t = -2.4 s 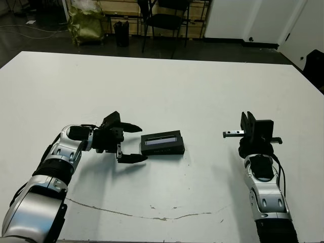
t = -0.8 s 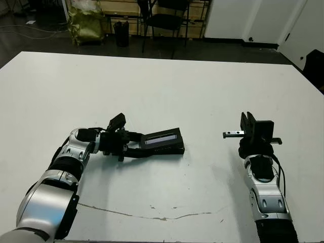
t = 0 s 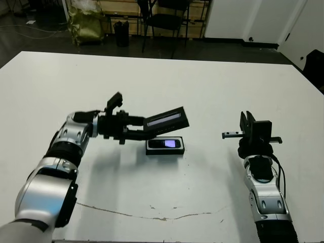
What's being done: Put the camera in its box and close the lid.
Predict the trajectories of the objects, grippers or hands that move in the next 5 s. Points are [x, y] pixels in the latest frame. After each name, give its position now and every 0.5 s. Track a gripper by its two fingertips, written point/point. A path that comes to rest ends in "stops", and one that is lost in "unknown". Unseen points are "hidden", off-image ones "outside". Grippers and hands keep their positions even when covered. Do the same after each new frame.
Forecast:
black box lid: [166, 121] [167, 122] [169, 124] [168, 129] [168, 133] [168, 135] [168, 138] stops
left gripper: [153, 121]/[156, 135] [153, 117]/[157, 134] [154, 115]/[157, 135] [154, 122]/[157, 139] [154, 126]/[156, 143] [155, 127]/[155, 145] [155, 129]/[155, 146] [156, 131]/[155, 148] [154, 132]/[154, 149] stops

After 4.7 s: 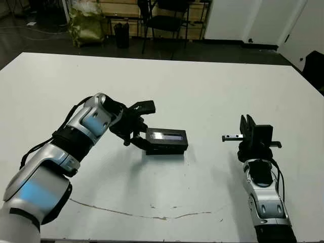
left gripper: [152, 132]/[153, 149] [153, 132]/[153, 150] [152, 132]/[152, 150] [150, 132]/[150, 150] [150, 132]/[150, 150] [152, 133]/[151, 150] [146, 132]/[145, 159] [140, 124]/[140, 153] [138, 108]/[135, 140] [147, 95]/[137, 127] [157, 115]/[146, 143]

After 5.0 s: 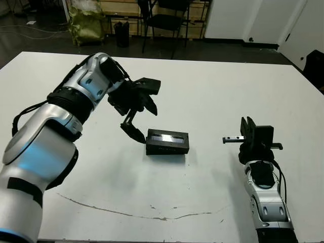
black box lid: [168, 141] [168, 141] [168, 141] [168, 141] [168, 141] [168, 140] [167, 137] [165, 134] [164, 132] [168, 136] [164, 136]
left gripper: [157, 115]/[146, 143] [158, 124]/[148, 151] [158, 123]/[150, 150] [159, 125]/[150, 151] [159, 124]/[150, 151] [158, 126]/[151, 150] [156, 129]/[151, 148] [153, 130]/[151, 146] [152, 129]/[151, 146] [156, 131]/[152, 148] [152, 131]/[150, 148]

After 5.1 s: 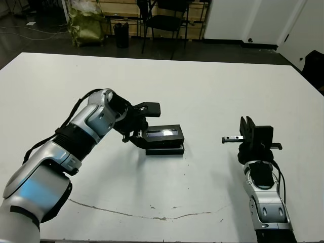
black box lid: [163, 136] [165, 137] [164, 138] [164, 139] [165, 139] [165, 139] [167, 141] [177, 149] [182, 143] [190, 133] [183, 136]
left gripper: [151, 132]/[150, 148] [153, 132]/[150, 149] [152, 133]/[149, 150] [152, 133]/[149, 150] [153, 133]/[150, 150] [153, 133]/[150, 150] [155, 135]/[152, 152] [163, 145]/[162, 162] [168, 138]/[166, 155] [175, 125]/[171, 142] [170, 128]/[165, 145]

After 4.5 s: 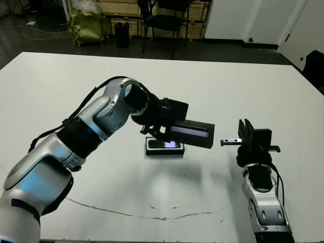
black box lid: [190, 133] [183, 136] [176, 139] [174, 140] [174, 141] [175, 141] [174, 140] [169, 140] [167, 140] [165, 141] [165, 142]
left gripper: [175, 125]/[171, 142] [170, 128]/[165, 145] [164, 131]/[160, 148] [163, 132]/[158, 149] [163, 133]/[158, 150] [164, 133]/[159, 150] [162, 132]/[158, 149] [158, 132]/[154, 150] [156, 133]/[152, 150] [155, 134]/[150, 151] [150, 134]/[146, 153]

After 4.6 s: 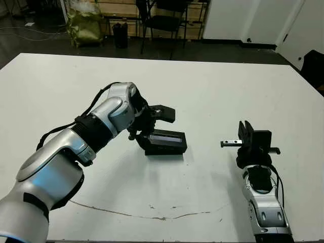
left gripper: [154, 134]/[150, 151] [149, 134]/[145, 154] [143, 135]/[140, 156] [136, 130]/[136, 152] [124, 101]/[137, 120] [110, 80]/[131, 92] [95, 88]/[102, 88] [96, 99]/[99, 100] [97, 98]/[101, 99] [94, 97]/[97, 98] [90, 97]/[94, 97]
right gripper: [240, 121]/[246, 120] [241, 121]/[246, 120] [241, 121]/[246, 120] [240, 120]/[245, 120] [235, 117]/[240, 116] [224, 113]/[229, 111] [193, 108]/[197, 106] [177, 121]/[180, 118] [177, 130]/[180, 127] [202, 114]/[206, 111] [227, 97]/[232, 95]

